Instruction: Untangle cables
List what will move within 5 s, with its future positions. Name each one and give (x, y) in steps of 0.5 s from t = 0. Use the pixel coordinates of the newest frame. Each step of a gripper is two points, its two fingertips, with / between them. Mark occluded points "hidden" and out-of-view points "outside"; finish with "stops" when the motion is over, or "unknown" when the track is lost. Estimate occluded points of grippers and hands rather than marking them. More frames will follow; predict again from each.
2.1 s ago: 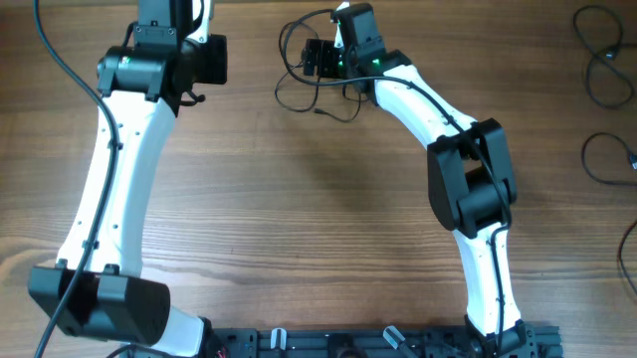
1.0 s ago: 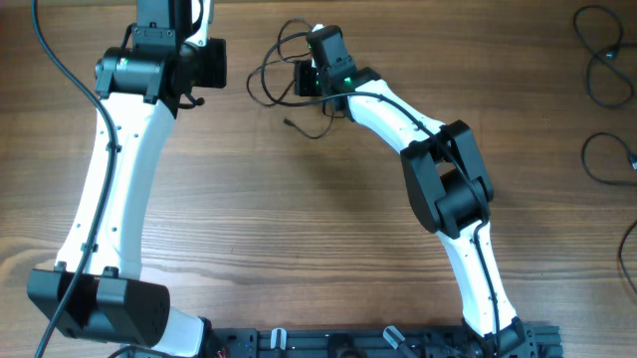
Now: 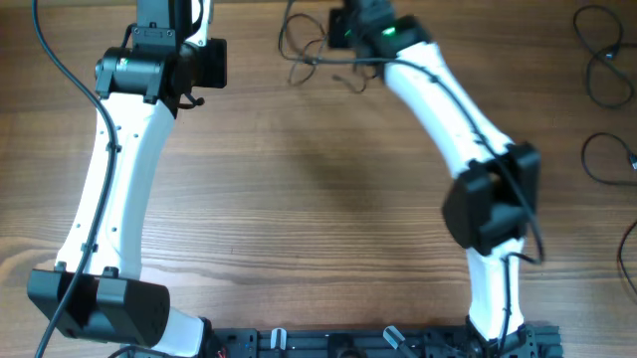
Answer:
thin black USB cable: (329, 52) (374, 51) (427, 66) (450, 128) (437, 156) (438, 157) (461, 138) (506, 102) (542, 104) (587, 181) (631, 242)
robot's left gripper: (192, 56)/(221, 59) (195, 55)/(224, 58) (200, 63)/(229, 66) (207, 66)/(235, 70) stops
robot's right gripper: (351, 18)/(351, 18) outside outside (473, 34)/(474, 34) (439, 84)/(439, 84) (430, 89)/(431, 89) (501, 68)/(501, 69) outside outside outside outside

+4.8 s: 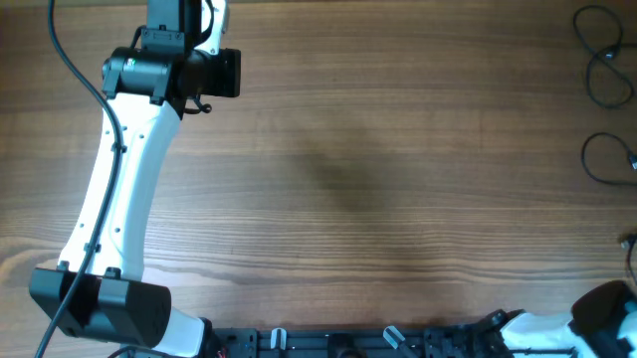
thin black USB cable: (631, 242) (631, 242) (631, 242) (631, 242) (631, 242) (629, 229) (626, 212) (625, 206) stops
robot's left gripper: (208, 67)/(237, 71) (208, 63)/(238, 67) (208, 63)/(238, 66) (208, 62)/(238, 66) (208, 62)/(238, 66) (208, 62)/(238, 66) (208, 62)/(238, 66) (208, 62)/(238, 66) (208, 61)/(239, 66) (200, 56)/(230, 59) (169, 31)/(201, 29)
robot's right gripper: outside outside outside outside outside outside outside outside outside outside/(634, 23) outside

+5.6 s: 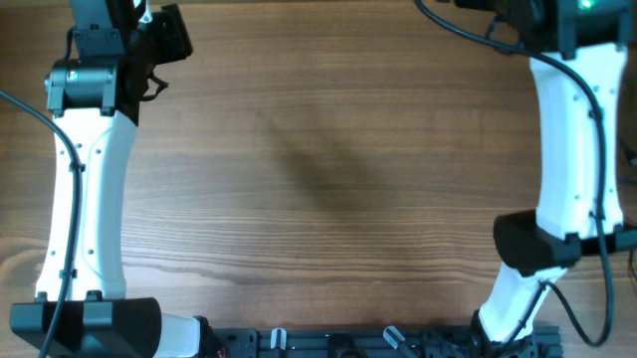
robot's left gripper: (146, 27)/(183, 21) (188, 51)/(220, 46) (213, 62)/(245, 60) (211, 62)/(243, 60) (212, 62)/(243, 60) (209, 60)/(239, 58) (205, 55)/(235, 53) (210, 54)/(241, 53) (208, 56)/(259, 56) stops
robot's right gripper: outside (391, 19)/(449, 20) (390, 41)/(447, 43) outside outside outside (437, 25)/(494, 25) (399, 50)/(450, 47) stops

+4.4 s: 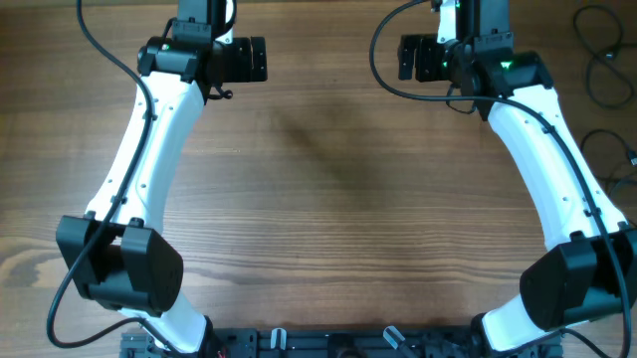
robot's left gripper: (207, 59)/(259, 59) (207, 59)/(259, 59) (207, 59)/(259, 59) (208, 59)/(260, 59) (215, 59)/(266, 56) (206, 104)/(256, 98) (187, 151)/(237, 143) (176, 187)/(224, 179) (164, 196)/(212, 185) (167, 197)/(214, 188) (165, 193)/(213, 184)

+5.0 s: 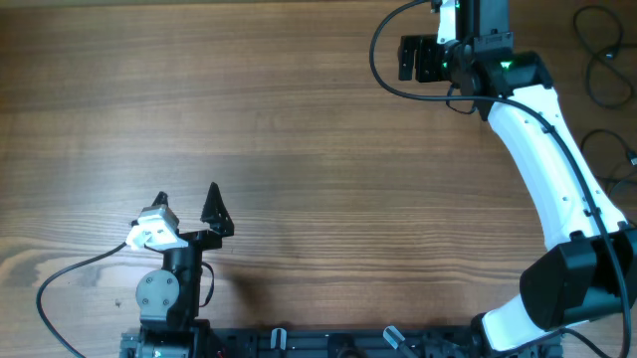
robot's right gripper: (399, 52)/(450, 49) (399, 52)/(450, 49) (399, 52)/(450, 49) (399, 52)/(450, 49) (399, 52)/(450, 49) (399, 52)/(450, 49) (400, 52)/(451, 48) (420, 28)/(479, 18) (445, 95)/(505, 87) (448, 155)/(505, 149) (449, 176)/(503, 172)

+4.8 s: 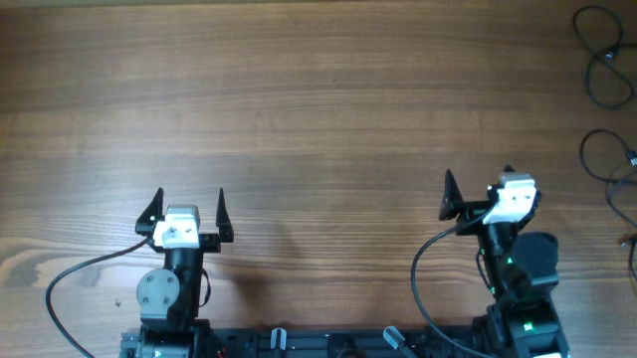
robot's right gripper: (449, 172)/(504, 167) (454, 177)/(509, 174) (461, 178)/(516, 177) (466, 177)/(523, 175) (467, 177)/(525, 175) (458, 183)/(514, 179) stops

